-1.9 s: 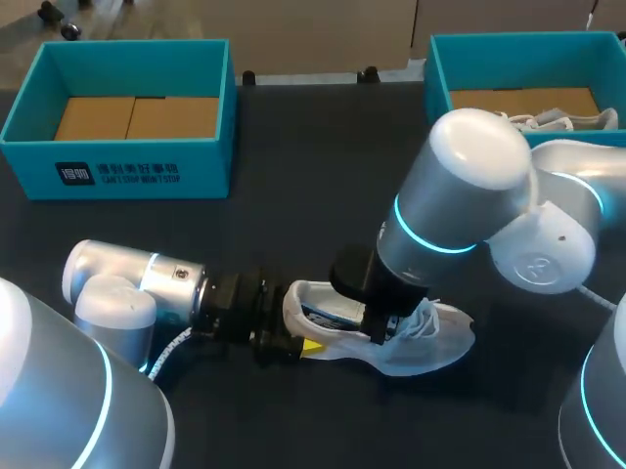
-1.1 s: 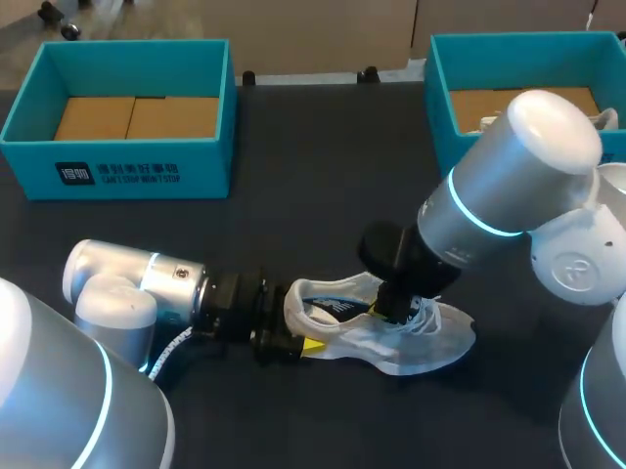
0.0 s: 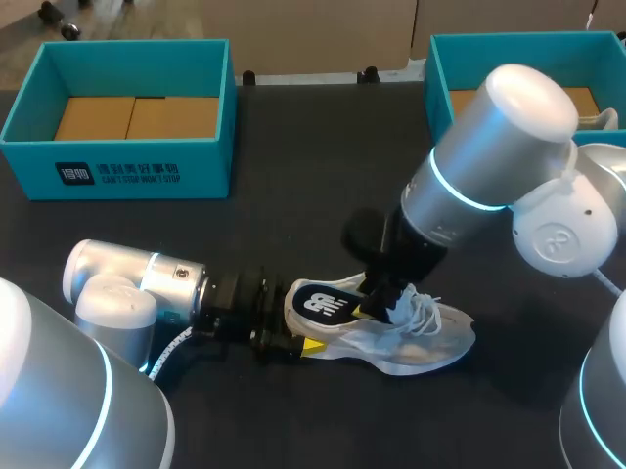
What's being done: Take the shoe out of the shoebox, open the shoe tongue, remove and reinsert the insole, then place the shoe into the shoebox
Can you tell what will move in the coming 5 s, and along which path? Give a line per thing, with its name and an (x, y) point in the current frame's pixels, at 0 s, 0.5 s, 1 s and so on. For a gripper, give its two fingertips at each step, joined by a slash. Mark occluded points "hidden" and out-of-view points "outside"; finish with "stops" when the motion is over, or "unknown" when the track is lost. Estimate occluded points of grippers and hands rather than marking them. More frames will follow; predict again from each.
black insole with white logo: (378, 323) (378, 323) (378, 323) (378, 323) (378, 323) (378, 323) (378, 323) (379, 323) (377, 322) (367, 320) (361, 318)
robot's right gripper: (359, 316)/(363, 295) (358, 302)/(358, 301) (358, 313)/(362, 292) (353, 309)/(356, 289) (343, 310)/(345, 287) (340, 310)/(340, 288) (342, 313)/(341, 298) (344, 319)/(343, 306) (349, 315)/(349, 309) (336, 307)/(335, 306) (322, 307)/(318, 296)

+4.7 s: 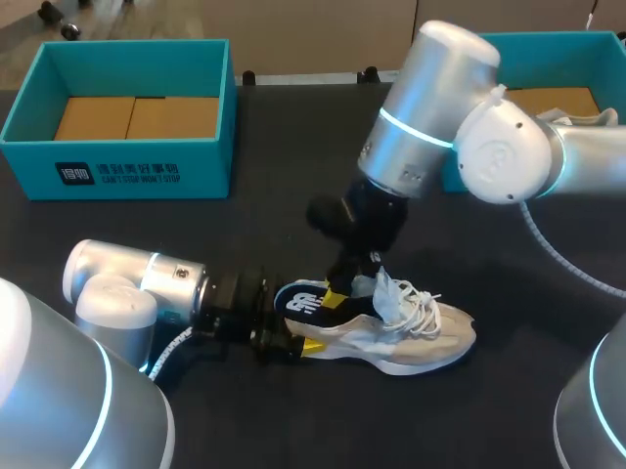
black insole with white logo: (362, 320) (360, 317) (359, 315) (360, 315) (355, 311) (345, 300) (337, 283) (328, 252) (337, 214) (353, 190) (381, 165)
robot's right gripper: (327, 306)/(327, 305) (328, 305)/(326, 293) (340, 305)/(338, 293) (339, 312)/(338, 302) (335, 314)/(335, 305) (327, 302)/(327, 302) (318, 276)/(318, 275) (307, 242)/(307, 241) (321, 189)/(321, 189) (336, 175)/(336, 175) (366, 159)/(365, 159)

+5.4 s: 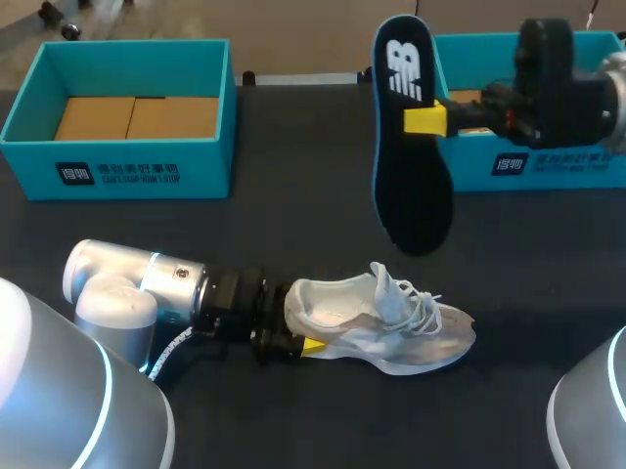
black insole with white logo: (411, 139) (432, 147) (437, 148) (438, 153) (440, 157) stops
robot's left gripper: (331, 306)/(326, 345) (331, 306)/(326, 345) (331, 306)/(326, 345) (331, 305)/(326, 345) (325, 298)/(319, 341) (307, 292)/(297, 335) (301, 287)/(292, 333) (293, 273)/(283, 321) (294, 273)/(284, 321) (298, 277)/(284, 326) (309, 263)/(297, 312)
robot's right gripper: (403, 122)/(403, 121) (432, 124)/(431, 123) (431, 135)/(431, 135) (435, 139)/(434, 139) stops

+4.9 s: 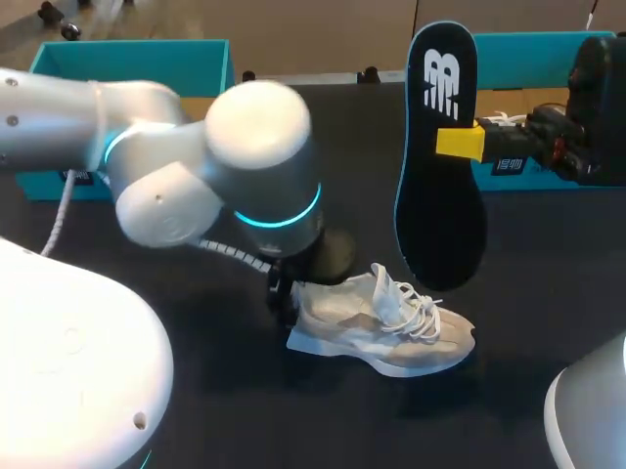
white and beige sneaker: (379, 325) (379, 325) (379, 325) (379, 325) (381, 325) (365, 312) (343, 304) (320, 297) (310, 299) (319, 314) (330, 325)
robot's left gripper: (304, 270)/(292, 319) (333, 241)/(322, 292) (357, 253)/(348, 299) (353, 274)/(349, 303) (355, 287)/(354, 290) (353, 267)/(351, 270) (345, 266)/(342, 269) (333, 241)/(330, 244) (327, 255)/(324, 256) (338, 272)/(335, 273) (349, 285)/(345, 286)

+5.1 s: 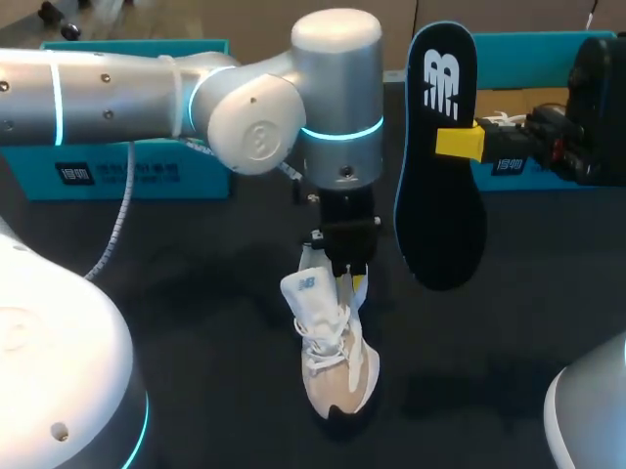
white and beige sneaker: (333, 327) (338, 329) (343, 331) stops
black insole with white logo: (440, 159) (440, 159) (440, 159) (440, 159) (440, 159) (446, 155) (456, 149) (468, 113) (469, 107) (469, 95) (447, 101)
robot's left gripper: (351, 288)/(347, 288) (361, 295)/(357, 295) (374, 296)/(363, 296) (405, 239)/(356, 253) (393, 197)/(344, 228) (389, 166)/(350, 200) (381, 148)/(354, 185) (358, 132)/(350, 172) stops
robot's right gripper: (436, 141)/(435, 141) (436, 141)/(435, 141) (436, 141)/(436, 141) (436, 141)/(436, 141) (436, 141)/(436, 141) (436, 141)/(436, 141) (450, 125)/(450, 125) (466, 86)/(465, 86) (462, 81)/(462, 81) (458, 63)/(457, 64) (443, 62)/(443, 63)

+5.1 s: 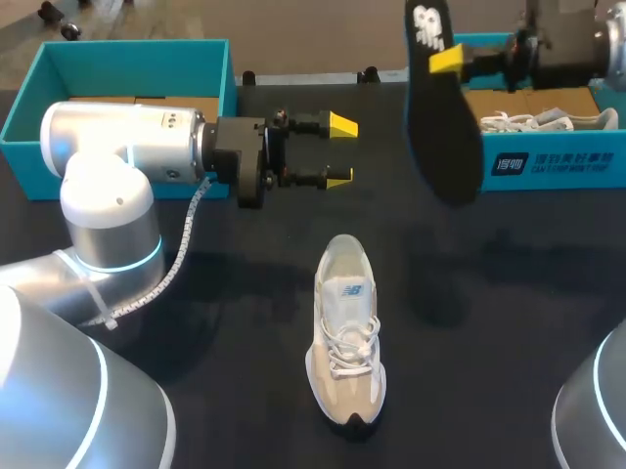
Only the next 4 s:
black insole with white logo: (442, 103) (426, 117) (412, 135) (403, 146) (403, 147) (403, 147) (404, 143) (399, 142) (375, 149)
robot's left gripper: (356, 134)/(351, 174) (357, 135)/(353, 174) (351, 130)/(350, 170) (374, 125)/(370, 164) (388, 125)/(384, 156) (398, 131)/(396, 147) (398, 135)/(398, 141) (400, 134)/(400, 137) (376, 141)/(376, 144)
robot's right gripper: (431, 68)/(431, 69) (415, 83)/(415, 83) (401, 100)/(401, 101) (394, 110)/(394, 111) (393, 111)/(393, 112) (393, 111)/(393, 112) (393, 111)/(393, 112) (393, 108)/(393, 113) (403, 100)/(407, 137)

